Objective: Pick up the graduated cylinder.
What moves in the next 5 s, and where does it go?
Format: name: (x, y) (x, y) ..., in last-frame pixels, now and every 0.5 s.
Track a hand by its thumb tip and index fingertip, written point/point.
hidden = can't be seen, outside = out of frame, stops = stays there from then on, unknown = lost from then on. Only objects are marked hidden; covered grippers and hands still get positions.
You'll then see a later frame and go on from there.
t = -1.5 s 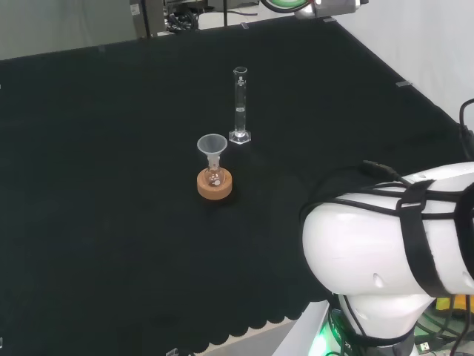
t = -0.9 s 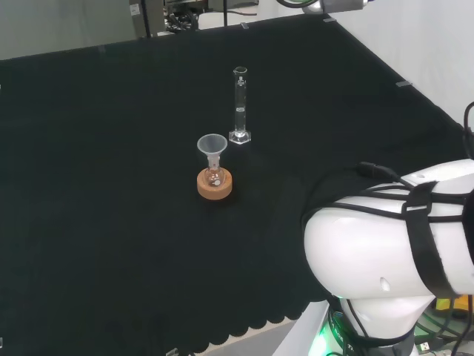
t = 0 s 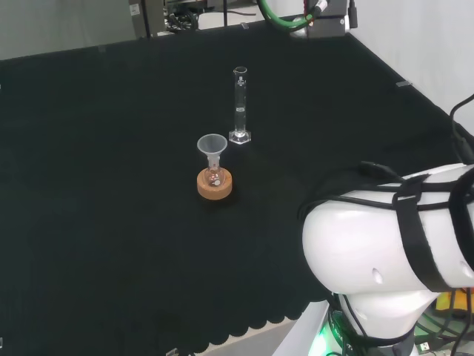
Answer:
right robot hand: outside outside outside (251, 44)/(266, 21) (251, 25)/(264, 6) (252, 33)/(264, 14) (254, 59)/(264, 39) (255, 81)/(263, 60) (256, 90)/(261, 68) (255, 97)/(258, 73) (250, 102)/(251, 75)

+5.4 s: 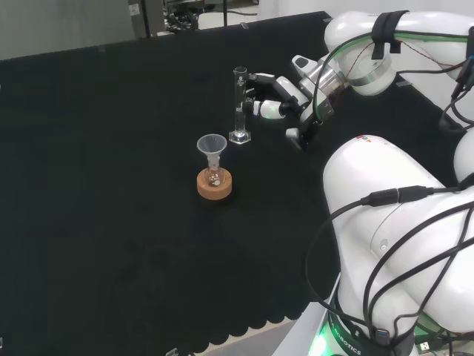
glass graduated cylinder: (240, 106) (240, 106) (240, 106) (240, 106) (240, 106) (241, 106) (241, 105) (243, 105) (246, 103) (251, 101) (256, 99)
right robot hand: (244, 106)/(242, 77) (238, 107)/(236, 78) (234, 107)/(232, 80) (234, 109)/(231, 84) (236, 111)/(232, 88) (235, 111)/(231, 92) (234, 111)/(229, 95) (235, 110)/(230, 97) (238, 108)/(234, 97) (243, 106)/(239, 96) (247, 105)/(243, 95)

